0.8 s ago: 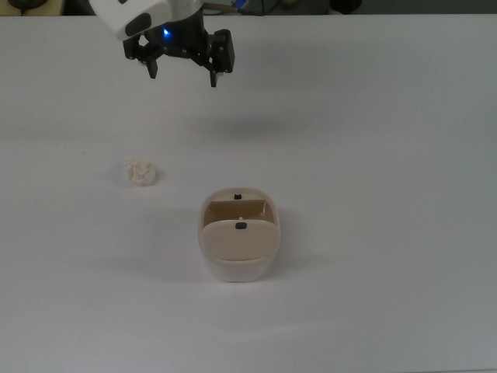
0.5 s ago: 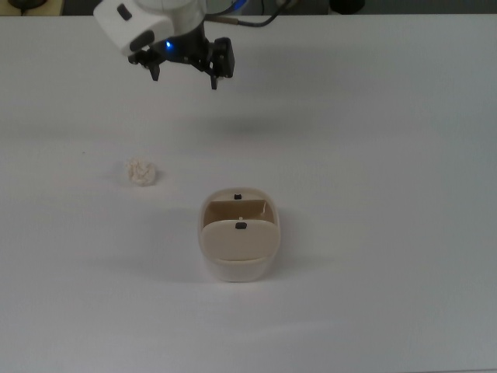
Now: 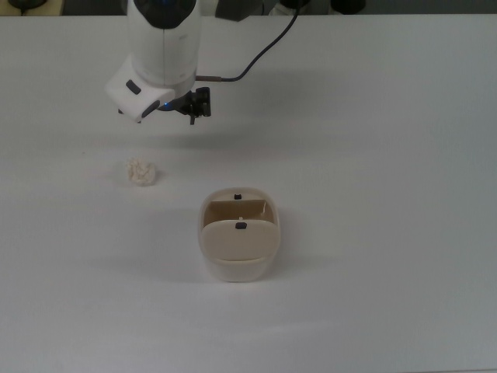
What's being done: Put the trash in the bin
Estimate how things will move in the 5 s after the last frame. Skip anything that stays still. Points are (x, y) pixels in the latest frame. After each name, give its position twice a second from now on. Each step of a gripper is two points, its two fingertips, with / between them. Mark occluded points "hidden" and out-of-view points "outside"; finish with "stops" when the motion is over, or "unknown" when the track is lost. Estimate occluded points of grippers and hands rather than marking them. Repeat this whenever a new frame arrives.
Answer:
crumpled white paper ball: (141, 172) (141, 172) (141, 172) (141, 172) (136, 173) (156, 165) (196, 180) hidden hidden hidden hidden
gripper: (141, 119)/(189, 120) (119, 143)/(165, 138) (120, 155)/(166, 149) (115, 170)/(159, 164) (120, 173)/(147, 170) (135, 164)/(150, 162) (189, 172)/(206, 169) (206, 209)/(234, 205) (186, 189)/(238, 185) (168, 114)/(220, 121) (136, 36)/(194, 49)

